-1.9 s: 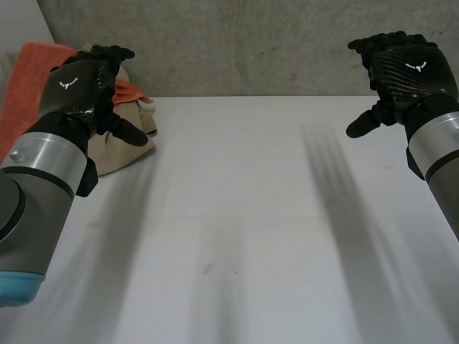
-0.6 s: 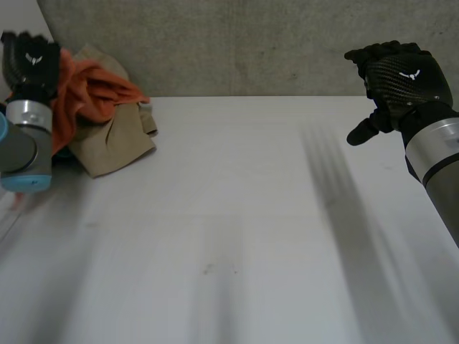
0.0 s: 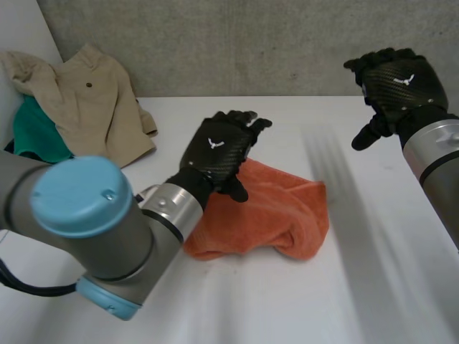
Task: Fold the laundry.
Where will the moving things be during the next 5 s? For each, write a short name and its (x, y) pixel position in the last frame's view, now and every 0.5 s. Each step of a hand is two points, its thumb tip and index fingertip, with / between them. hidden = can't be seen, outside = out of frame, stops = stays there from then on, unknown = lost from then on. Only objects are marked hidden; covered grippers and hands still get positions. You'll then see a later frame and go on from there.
orange towel: (250, 206) (250, 206) (250, 206) (262, 205) (290, 200) (283, 176) (267, 147) (251, 118) (257, 157) (253, 158) (246, 150)
left robot hand: (243, 198)/(269, 123) (179, 219)/(190, 156) (193, 198)/(201, 162) (196, 166)/(203, 143) (182, 117)/(193, 88) (179, 95)/(191, 67) (179, 79)/(191, 53) (179, 63)/(190, 39) (179, 174)/(194, 143) (190, 159)/(206, 123) (203, 112)/(219, 72)
right robot hand: (356, 145)/(346, 65) (328, 221)/(289, 169) (321, 202)/(294, 169) (326, 175)/(306, 153) (351, 138)/(332, 114) (350, 113)/(333, 87) (342, 91)/(327, 63) (334, 69)/(321, 39) (329, 158)/(303, 127) (327, 187)/(311, 150) (325, 200)/(326, 158)

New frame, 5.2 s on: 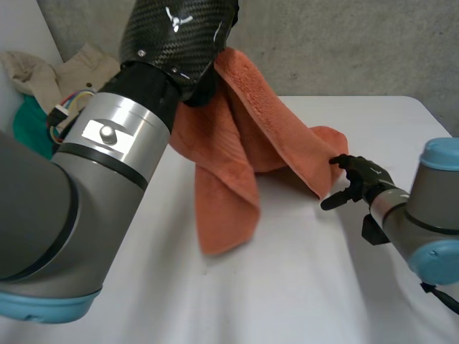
orange towel: (244, 147) (226, 132) (222, 145) (274, 192) (264, 116) (266, 166) (267, 186) (263, 198) (259, 212) (263, 204) (270, 191)
left robot hand: (208, 93)/(224, 52) (198, 59)/(209, 17) (179, 77)/(190, 40) (146, 162)/(156, 136) (157, 132)/(169, 106) (170, 173)/(182, 144) (171, 184)/(183, 154) (164, 182)/(176, 153) (155, 180)/(167, 152) (156, 187)/(168, 159) (160, 195)/(172, 168)
right robot hand: (324, 206)/(332, 161) (299, 192)/(306, 156) (304, 184)/(297, 159) (394, 185)/(363, 161) (380, 138)/(359, 114) (377, 176)/(358, 142) (394, 206)/(381, 166) (416, 203)/(399, 169) (438, 193)/(413, 167) (426, 198)/(404, 173) (406, 206)/(388, 180)

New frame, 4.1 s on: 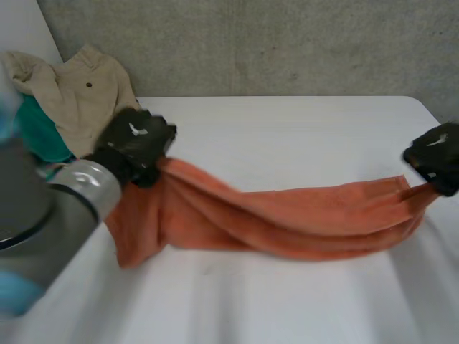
orange towel: (258, 215) (265, 202) (271, 189) (271, 189) (271, 189) (274, 184) (276, 177) (272, 175) (263, 180) (269, 201) (276, 52)
left robot hand: (153, 180)/(165, 152) (157, 188)/(169, 161) (161, 197)/(173, 170) (136, 211)/(149, 156) (141, 229)/(143, 195) (134, 204)/(139, 183) (134, 163)/(137, 145) (129, 162)/(132, 145) (98, 194)/(106, 170) (120, 178)/(130, 161) (112, 72)/(120, 47)
right robot hand: (443, 191)/(416, 167) (422, 199)/(400, 174) (402, 207)/(385, 182) (421, 205)/(411, 192) (415, 219)/(400, 204) (410, 214)/(392, 169) (384, 243)/(362, 199) (392, 226)/(381, 205) (446, 200)/(429, 184) (440, 174)/(422, 156) (425, 73)/(414, 47)

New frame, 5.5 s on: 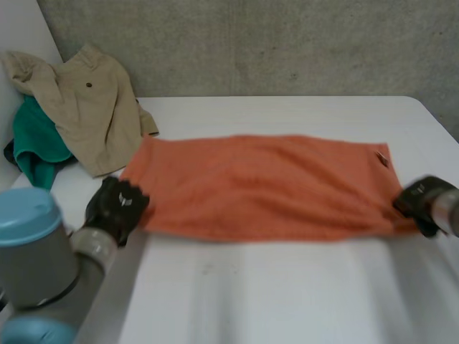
orange towel: (267, 189) (273, 210) (276, 198) (276, 199) (275, 199) (268, 202) (261, 205) (252, 207) (236, 210) (227, 211) (223, 212)
left robot hand: (134, 228)/(143, 209) (144, 207)/(153, 187) (158, 166)/(169, 137) (154, 163)/(166, 122) (151, 180)/(161, 135) (152, 178)/(164, 123) (152, 176)/(168, 110) (157, 176)/(174, 106) (153, 173)/(166, 100) (164, 194)/(176, 125) (186, 232)/(199, 171)
right robot hand: (426, 232)/(401, 210) (424, 206)/(402, 180) (404, 168)/(389, 138) (439, 186)/(416, 139) (421, 207)/(406, 184) (368, 212)/(343, 175) (315, 217)/(281, 167) (306, 225)/(272, 171) (258, 215)/(221, 155) (251, 215)/(218, 156) (272, 220)/(247, 167)

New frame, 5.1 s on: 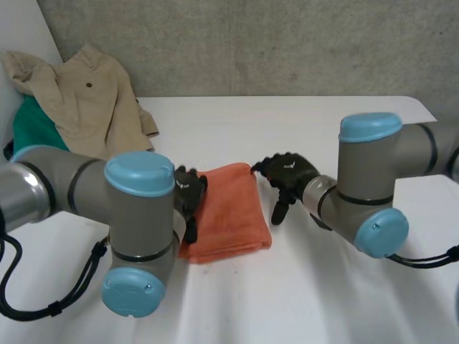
orange towel: (222, 212) (222, 212) (221, 205) (257, 176) (257, 176) (289, 168) (347, 154) (397, 144) (419, 148) stops
left robot hand: (191, 239)/(204, 181) (201, 200)/(227, 128) (200, 209)/(225, 137) (200, 193)/(224, 123) (202, 204)/(226, 134) (200, 209)/(224, 141) (198, 210)/(222, 143) (197, 210)/(221, 143) (200, 205)/(224, 135) (134, 105)/(144, 27) (73, 131)/(85, 85)
right robot hand: (276, 221)/(253, 170) (263, 255)/(252, 201) (257, 216)/(248, 188) (374, 128)/(374, 107) (318, 164)/(301, 120) (333, 167)/(316, 127) (385, 149)/(381, 120) (429, 138)/(437, 117) (438, 152)/(457, 128) (444, 72)/(458, 27) (363, 172)/(331, 116)

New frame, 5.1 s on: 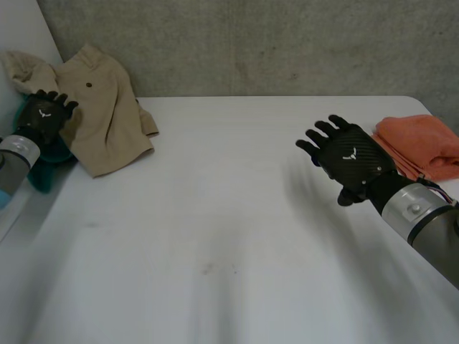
khaki shorts: (90, 107) (93, 105) (181, 155) (233, 215) (224, 202) (176, 140) (235, 182) (256, 197) (252, 193) (265, 154) (280, 176)
left robot hand: (61, 142)/(75, 105) (85, 135)/(95, 107) (207, 167)/(235, 126) (189, 244)/(222, 181) (184, 230)/(204, 190) (188, 63)/(204, 30) (202, 153)/(224, 92) (192, 202)/(212, 146) (166, 223)/(179, 197) (150, 128)/(162, 98) (169, 128)/(179, 105)
right robot hand: (343, 201)/(299, 143) (349, 237)/(306, 177) (379, 206)/(345, 143) (374, 215)/(342, 151) (368, 228)/(334, 163) (369, 223)/(339, 156) (379, 215)/(345, 149) (370, 222)/(343, 171) (347, 239)/(334, 212) (390, 149)/(368, 119) (377, 130)/(358, 106)

